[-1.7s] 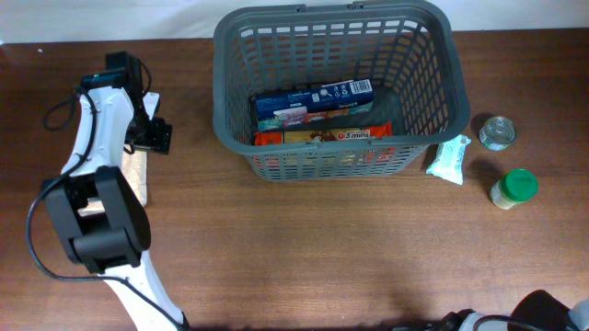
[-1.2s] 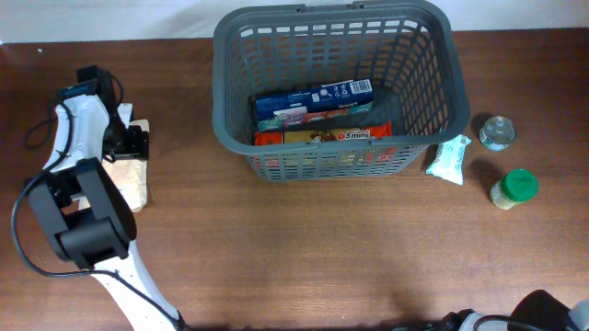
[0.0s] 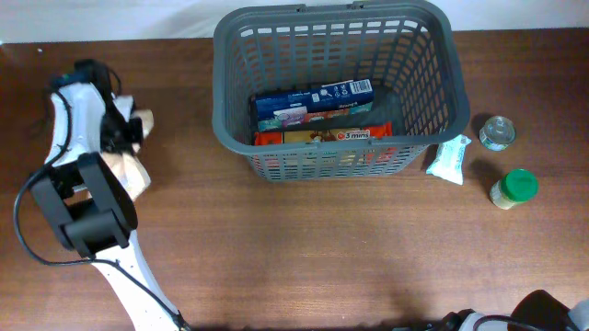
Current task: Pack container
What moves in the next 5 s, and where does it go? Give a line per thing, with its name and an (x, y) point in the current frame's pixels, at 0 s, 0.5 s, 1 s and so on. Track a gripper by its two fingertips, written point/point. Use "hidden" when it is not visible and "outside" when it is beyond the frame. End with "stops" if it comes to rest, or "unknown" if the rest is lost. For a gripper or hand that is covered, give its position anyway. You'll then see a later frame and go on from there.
beige flat pouch: (116, 157) (219, 85) (311, 40) (346, 93) (338, 114) stops
robot's left gripper: (131, 152)/(131, 152) (139, 24)/(139, 24) (321, 59)/(321, 59) (337, 107)/(337, 107) (317, 79)/(333, 122) outside/(251, 30) (29, 45)/(99, 37) (51, 73)/(114, 63) stops
robot's right gripper: outside outside outside outside outside outside outside (571, 150)/outside (510, 164)/(550, 191) (501, 166)/(541, 191) (492, 178)/(531, 203)

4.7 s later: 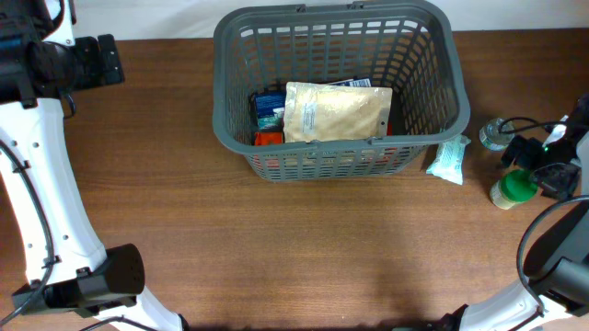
green-lidded jar: (513, 189) (513, 189) (513, 189) (513, 190) (513, 192) (527, 170) (578, 95) (482, 65) (371, 65) (352, 98) (342, 119)
robot's right gripper: (499, 168)/(539, 193) (494, 176)/(533, 202) (495, 177)/(532, 201) (493, 185)/(524, 207) (498, 189)/(521, 204) (504, 180)/(527, 196) (565, 93)/outside (429, 61)/(459, 59) (359, 75)/(383, 76) (336, 114)/(362, 113) (394, 55)/(438, 55)

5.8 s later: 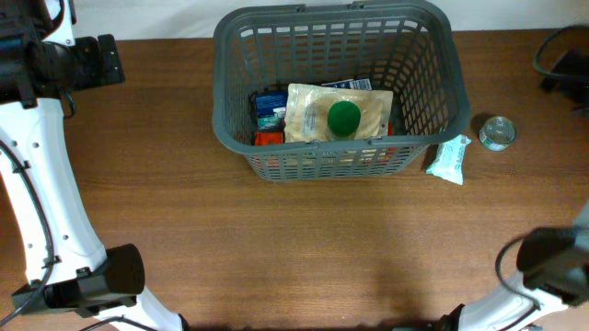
robot's right gripper: (538, 90)/(582, 119) (499, 120)/(536, 145) (490, 104)/(525, 127) (478, 114)/(512, 136) (480, 117)/(513, 137) (479, 109)/(512, 130) (482, 108)/(514, 131) (497, 110)/(524, 135) (492, 117)/(523, 138) (494, 116)/(528, 138) (483, 126)/(514, 145)

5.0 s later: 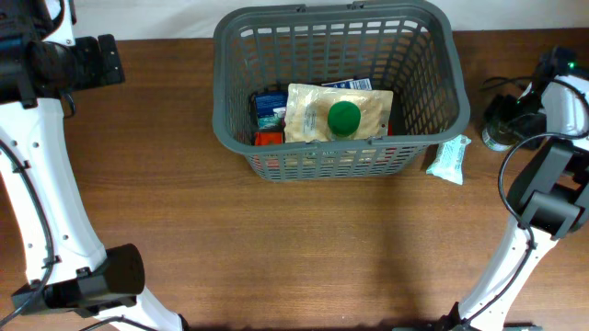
small tin can: (501, 134) (501, 134) (501, 134) (504, 131) (514, 118) (542, 72) (490, 28) (405, 18) hidden hidden hidden
robot's right gripper: (483, 126)/(514, 145) (483, 133)/(509, 149) (481, 129)/(515, 150) (488, 131)/(512, 145) (494, 124)/(515, 138) (529, 63)/(552, 80) (505, 14)/(536, 26) (330, 51)/(360, 44) (287, 100)/(313, 92) (294, 100)/(337, 84) (418, 29)/(478, 25)

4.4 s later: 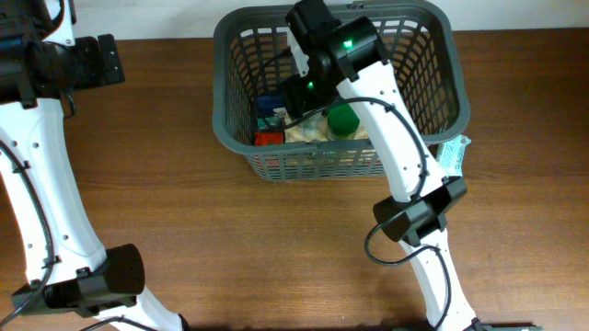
light teal packet: (449, 159) (449, 159) (449, 159) (450, 159) (451, 159) (452, 158) (455, 156) (461, 103) (468, 49) (450, 45) (417, 74)
robot's right gripper: (291, 107)/(327, 94) (363, 51)/(418, 39) outside (465, 126)/(497, 148) (442, 153)/(475, 170) (439, 154)/(465, 167) (451, 158)/(453, 159) (504, 121)/(505, 121) (527, 30)/(528, 30) (386, 51)/(387, 51) (377, 56)/(377, 56)

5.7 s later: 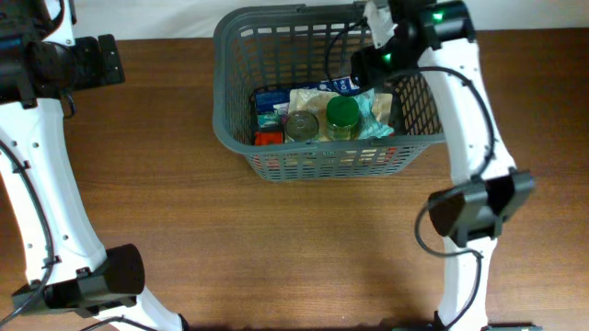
robot's left gripper: (52, 74)/(114, 63) (52, 74)/(114, 63) (52, 74)/(114, 63) (52, 74)/(114, 63) (52, 74)/(114, 63) (53, 74)/(115, 63) (53, 74)/(115, 63) (53, 74)/(115, 63) (53, 74)/(115, 63) (71, 100)/(131, 91) (103, 229)/(166, 223)
robot's right gripper: (355, 76)/(386, 67) (490, 23)/(567, 15) (536, 20)/outside (529, 30)/outside (544, 87)/outside (444, 197)/(496, 200) (419, 210)/(465, 210) (415, 214)/(460, 215) stops

